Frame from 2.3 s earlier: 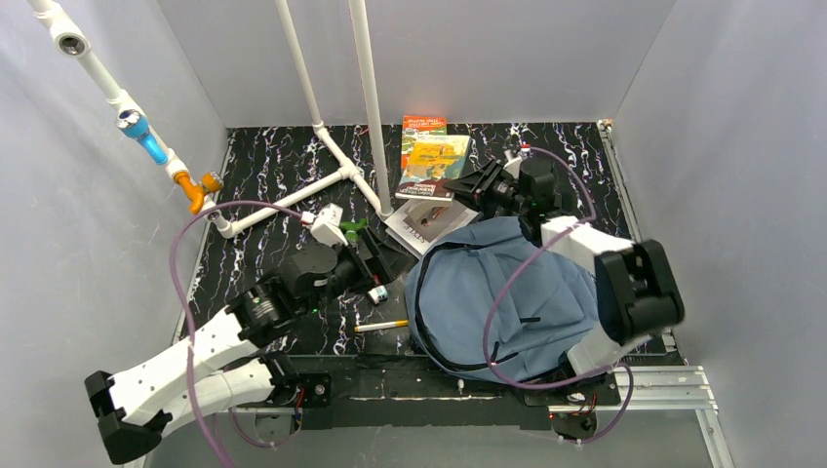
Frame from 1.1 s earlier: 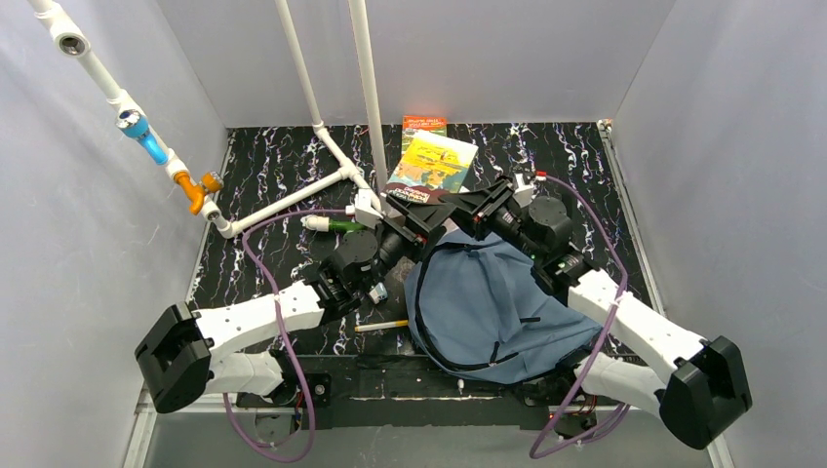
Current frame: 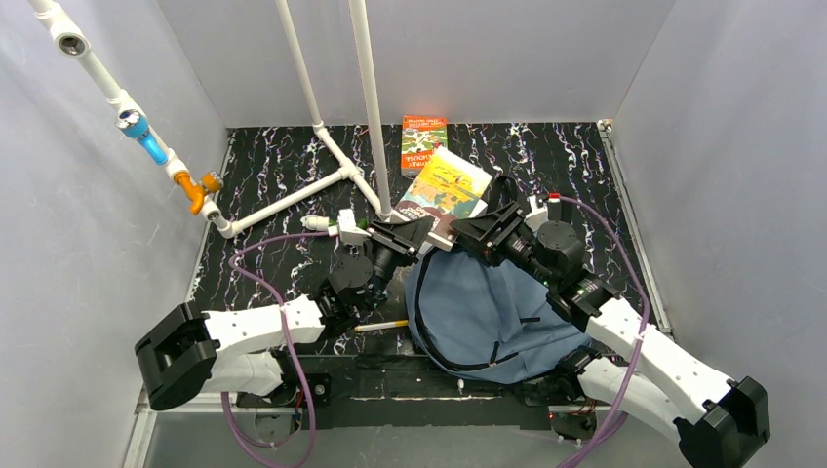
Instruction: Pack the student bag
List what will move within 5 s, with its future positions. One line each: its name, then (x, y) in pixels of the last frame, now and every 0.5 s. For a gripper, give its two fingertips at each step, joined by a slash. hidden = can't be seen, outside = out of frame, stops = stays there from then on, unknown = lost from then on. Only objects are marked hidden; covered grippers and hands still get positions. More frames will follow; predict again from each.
yellow paperback book: (442, 197) (385, 200) (339, 260) (337, 275) (353, 285) (390, 291) (446, 292) (456, 285) (466, 297) (456, 314) (457, 300)
robot's left gripper: (427, 218)/(428, 216) (372, 220)/(377, 219) (325, 274)/(330, 274) (326, 284)/(332, 283) (336, 290)/(342, 290) (388, 298)/(393, 299) (436, 293)/(440, 291) (452, 286)/(456, 285) (453, 305)/(456, 305) (424, 309)/(429, 308) (443, 297)/(448, 297)
robot's right gripper: (453, 221)/(457, 236) (453, 275)/(484, 274) (416, 322)/(447, 301) (423, 320)/(447, 303) (442, 307)/(442, 306) (471, 281)/(472, 281) stops

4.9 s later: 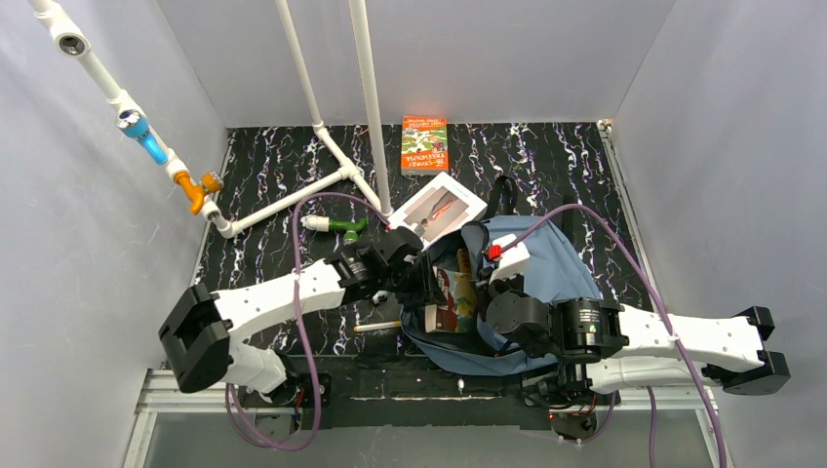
yellow paperback book: (460, 300) (435, 299) (396, 289) (380, 294) (377, 309) (381, 331) (386, 328) (386, 325) (388, 325) (396, 331) (397, 336)
robot's left gripper: (438, 300)/(443, 299) (410, 295)/(415, 297) (362, 301)/(364, 307) (340, 295)/(341, 302) (343, 306)/(343, 314) (346, 319)/(346, 327) (350, 318)/(350, 326) (359, 314)/(359, 321) (363, 304)/(365, 326) (383, 301)/(389, 344) (397, 319)/(398, 326)
robot's right gripper: (473, 281)/(474, 280) (482, 277)/(483, 277) (471, 285)/(478, 282) (435, 329)/(458, 291) (388, 316)/(396, 267) (378, 333)/(379, 291) (385, 337)/(379, 297) (390, 351)/(392, 317) (412, 338)/(412, 327) (417, 350)/(417, 340) (419, 352)/(418, 343)

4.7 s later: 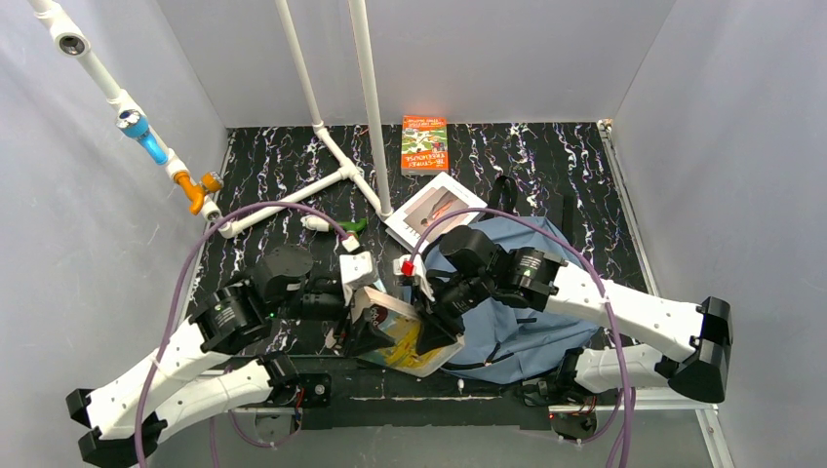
yellow paperback book: (399, 334) (393, 336) (333, 293) (309, 297) (320, 301) (360, 304) (409, 304) (438, 280) (461, 272) (464, 275) (465, 280)
robot's left gripper: (391, 301)/(396, 338) (390, 313)/(392, 319) (327, 271)/(333, 273) (304, 276)/(311, 276) (318, 281)/(324, 281) (344, 284)/(350, 284) (410, 279)/(415, 278) (437, 263)/(441, 260) (462, 257)/(465, 254) (464, 261)/(485, 250) (424, 271)/(453, 266)
robot's right gripper: (416, 351)/(416, 342) (415, 349)/(417, 325) (420, 292)/(451, 270) (416, 324)/(448, 301) (425, 317)/(449, 303) (458, 283)/(459, 282) (477, 269)/(478, 269) stops

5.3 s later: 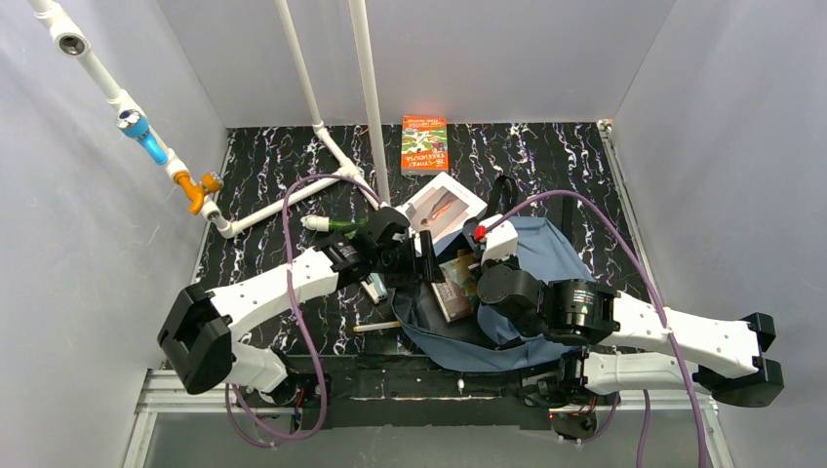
orange paperback book: (424, 145) (424, 145) (424, 145) (424, 145) (424, 145) (424, 145) (425, 144) (426, 143) (426, 143) (427, 143) (442, 146)
robot's left gripper: (420, 281)/(443, 279) (428, 304)/(451, 303) (475, 279)/(486, 279) (420, 283)/(452, 287) (336, 266)/(371, 271) (332, 277)/(367, 282) (340, 282)/(377, 287) stops
robot's right gripper: (476, 268)/(476, 268) (476, 268)/(477, 267) (475, 269)/(476, 268) (472, 274)/(473, 274) (407, 286)/(439, 269) (408, 199)/(443, 191) (406, 191)/(438, 187) (398, 173)/(428, 167) (399, 168)/(427, 158) (396, 158)/(425, 147) (412, 154)/(413, 154)

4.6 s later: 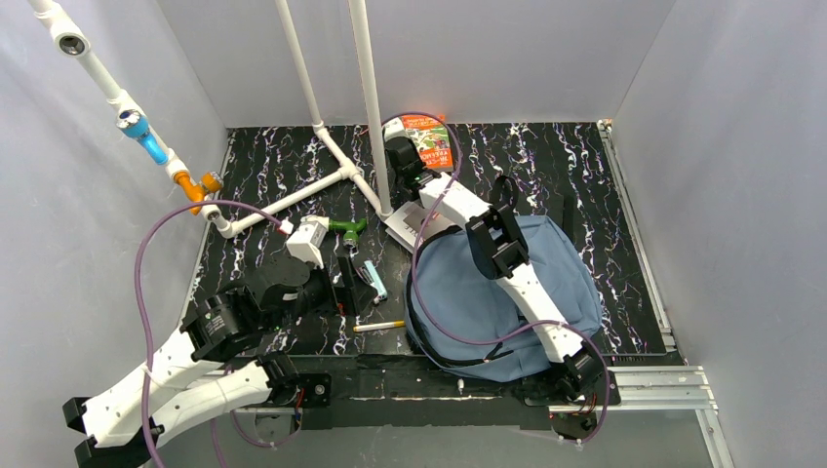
orange paperback book: (428, 143) (445, 146) (467, 148) (476, 145) (448, 194) (441, 219) (441, 231) (439, 243) (432, 261) (427, 270) (428, 278)
robot's left gripper: (343, 285)/(378, 290) (349, 286)/(384, 291) (371, 284)/(405, 288) (386, 276)/(415, 270) (405, 258)/(418, 233) (411, 252)/(422, 223) (426, 238)/(435, 210) (430, 249)/(440, 230) (425, 266)/(429, 262) (421, 276)/(425, 274) (420, 284)/(421, 285)
robot's right gripper: (409, 155)/(415, 153) (434, 149)/(436, 148) (481, 127)/(483, 126) (489, 118)/(491, 118) (470, 190)/(472, 190) (461, 207)/(463, 207) (449, 231)/(451, 231) (438, 252)/(439, 251) (420, 285)/(430, 274) (423, 270)/(447, 249) (444, 250)/(456, 244)

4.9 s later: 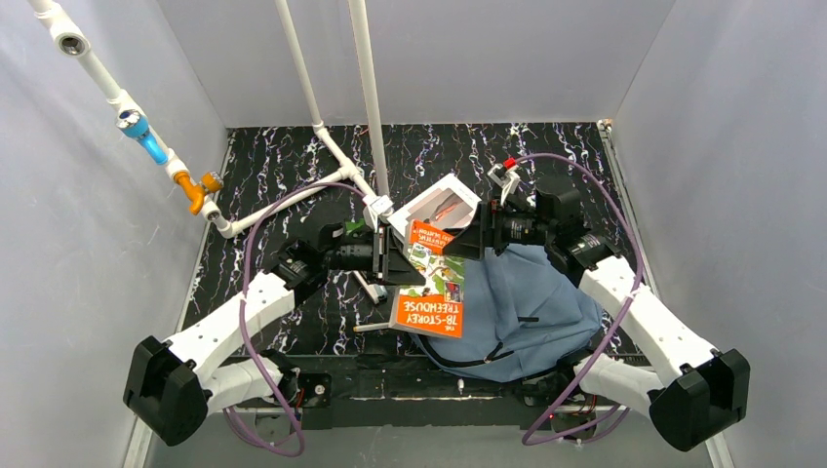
orange paperback book: (430, 278) (416, 282) (420, 292) (419, 302) (410, 285) (402, 237) (404, 221) (403, 229) (354, 243) (285, 265) (295, 277)
robot's left gripper: (422, 281)/(424, 281) (406, 282)/(408, 284) (410, 290)/(411, 293) (407, 299)/(407, 302) (366, 265)/(392, 272) (335, 272)/(351, 255) (373, 252)/(379, 236) (379, 243)/(380, 240) (303, 255)/(308, 254) (277, 276)/(283, 274) (290, 284)/(296, 282)
robot's right gripper: (443, 249)/(458, 242) (448, 250)/(464, 247) (446, 262)/(447, 260) (447, 283)/(443, 278) (432, 259)/(432, 259) (434, 227)/(433, 233) (437, 217)/(435, 223) (431, 227)/(429, 233) (440, 244)/(462, 252) (393, 304)/(431, 290) (427, 291)/(448, 283)

